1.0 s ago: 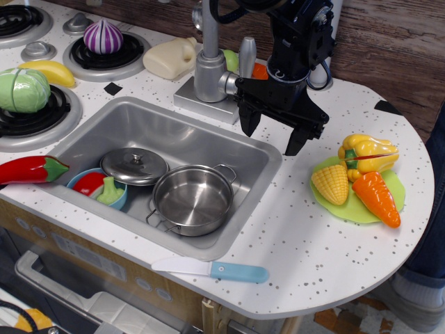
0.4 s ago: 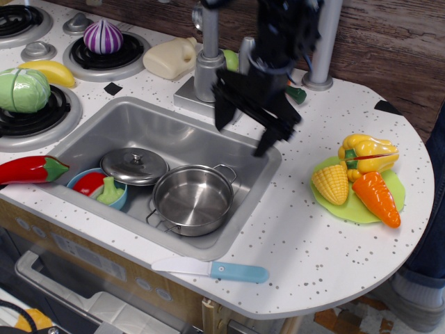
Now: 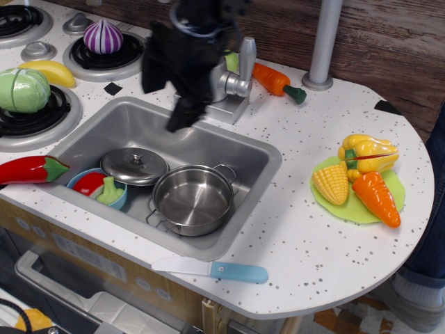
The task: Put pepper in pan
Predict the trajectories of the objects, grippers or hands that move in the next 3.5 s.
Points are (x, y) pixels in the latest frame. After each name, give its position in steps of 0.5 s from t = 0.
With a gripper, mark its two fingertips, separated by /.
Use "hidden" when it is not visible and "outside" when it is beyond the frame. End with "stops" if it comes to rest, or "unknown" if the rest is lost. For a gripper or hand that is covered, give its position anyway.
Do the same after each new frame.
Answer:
red chili pepper: (31, 170) (31, 170) (31, 170) (33, 167) (38, 165) (104, 147) (172, 145) (191, 191)
black robot gripper: (147, 92)/(171, 131) (78, 105)/(83, 141) (24, 125)/(30, 161) (21, 151)/(29, 179) (23, 164)/(33, 185) (96, 143)/(109, 165) (161, 142)/(177, 163) (169, 154)/(195, 182)

